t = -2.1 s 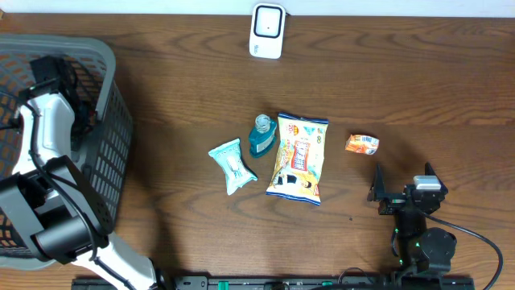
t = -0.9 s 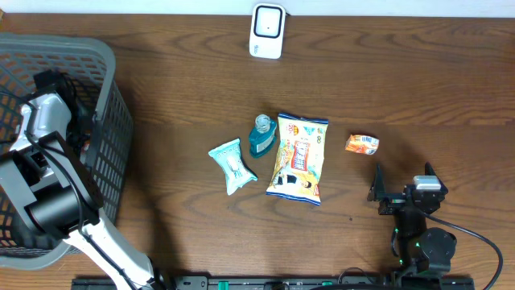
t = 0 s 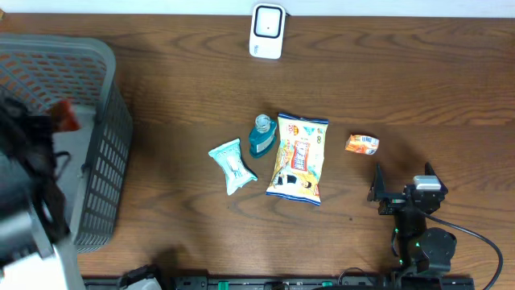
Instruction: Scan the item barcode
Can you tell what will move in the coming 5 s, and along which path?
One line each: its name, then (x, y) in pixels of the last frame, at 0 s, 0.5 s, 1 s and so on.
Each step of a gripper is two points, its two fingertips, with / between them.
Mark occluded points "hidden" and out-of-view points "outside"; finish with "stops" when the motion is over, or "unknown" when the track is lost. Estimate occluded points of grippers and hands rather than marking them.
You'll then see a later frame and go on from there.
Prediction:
red-orange wrapped snack bar: (43, 121) (216, 87) (323, 147) (331, 161) (338, 161) stops
robot's left gripper: (34, 103)/(34, 101) (232, 70)/(234, 70) (344, 131)/(345, 132) (333, 146)/(352, 156) (313, 105)/(353, 122) (167, 44)/(228, 43) outside (4, 74)/(101, 65) outside/(52, 173) outside/(84, 198) outside/(73, 217)

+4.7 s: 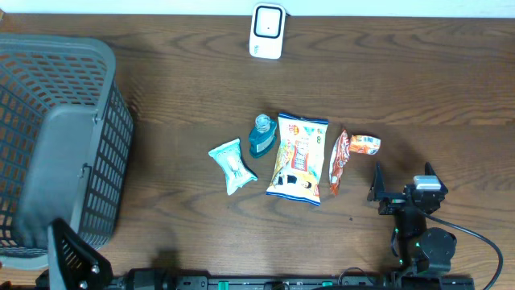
red-orange wrapped snack bar: (339, 161) (339, 161) (339, 161) (339, 161) (339, 161) (339, 161) (339, 161) (339, 161) (339, 162) (334, 162) (325, 162)
robot's left gripper: outside/(64, 227) outside/(77, 211) outside/(87, 252) (9, 203)/(76, 196) (85, 163)/(139, 163) (113, 156)/(161, 156) (133, 160)/(177, 160) (140, 168)/(181, 167) (144, 175)/(183, 173) (151, 191)/(188, 186) (154, 202)/(191, 196)
robot's right gripper: (383, 161)/(427, 161) (383, 161)/(427, 161) (383, 160)/(427, 161) (385, 157)/(420, 164) (371, 161)/(401, 163) (369, 150)/(401, 156) (355, 144)/(386, 155) (341, 151)/(370, 160) (336, 165)/(361, 172) (336, 165)/(336, 165) (327, 161)/(327, 161)

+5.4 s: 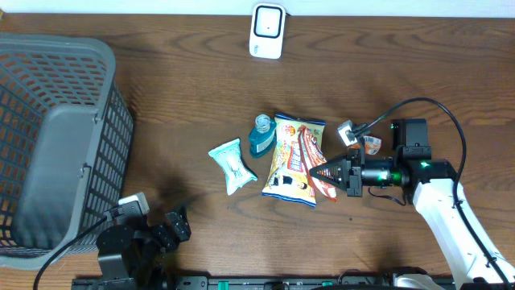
red-orange wrapped snack bar: (315, 164) (313, 166) (315, 159) (316, 152) (314, 146) (311, 119) (309, 77) (292, 43) hidden (271, 26) (333, 39)
robot's right gripper: (314, 169)/(314, 169) (313, 173)/(313, 173) (313, 173)/(313, 173) (313, 169)/(313, 169) (313, 150)/(313, 150) (309, 130)/(309, 130) (308, 82)/(308, 82) (289, 42)/(289, 42) (287, 37)/(287, 37) (281, 30)/(281, 30) (301, 45)/(301, 45)

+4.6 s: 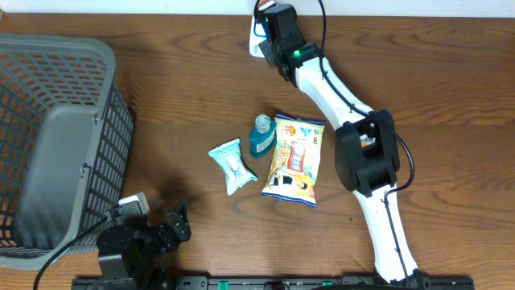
red-orange wrapped snack bar: (271, 26) (349, 42) (427, 58) (495, 116) (512, 142) hidden hidden hidden (513, 146) stops
robot's right gripper: (280, 32)/(280, 32) (313, 43)/(313, 43) (439, 28)/(439, 28) (512, 116)/(512, 116) outside (513, 122)/outside (464, 21)/(500, 41) (383, 86)/(383, 86) (377, 127)/(377, 127) (374, 135)/(374, 135) (374, 140)/(374, 140)

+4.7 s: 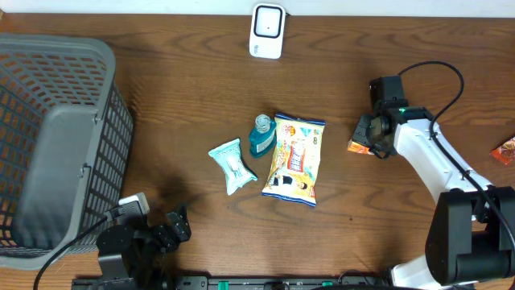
robot's right gripper: (374, 135)/(374, 135) (374, 140)/(374, 140) (374, 127)/(374, 127) (370, 140)/(370, 140) (372, 129)/(372, 129) (352, 113)/(389, 129) (355, 119)/(388, 144) (425, 146)/(433, 189) (405, 130)/(407, 167) (380, 126)/(373, 157) (381, 129)/(375, 151)

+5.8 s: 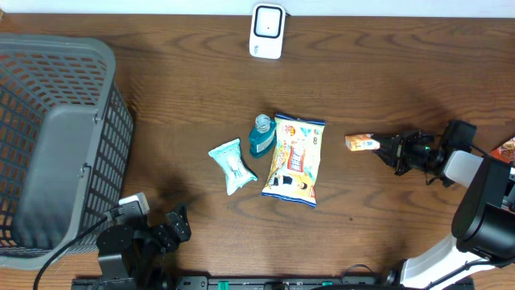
small orange packet: (362, 143) (365, 144) (386, 135) (364, 100) (333, 93) (319, 106) (328, 145) (312, 136) (287, 147) stops
teal bottle: (262, 136) (262, 136) (262, 136) (262, 136) (262, 136) (262, 136) (262, 136) (260, 138) (247, 145) stops
robot's right gripper: (376, 140)/(375, 147) (379, 147)/(379, 147) (401, 132)/(401, 132) (395, 83)/(395, 83) (326, 80)/(326, 80) (338, 112)/(338, 112) (344, 141)/(344, 141) (316, 130)/(316, 130) (299, 143)/(301, 145) (297, 150)/(311, 157) (290, 142)/(320, 133)

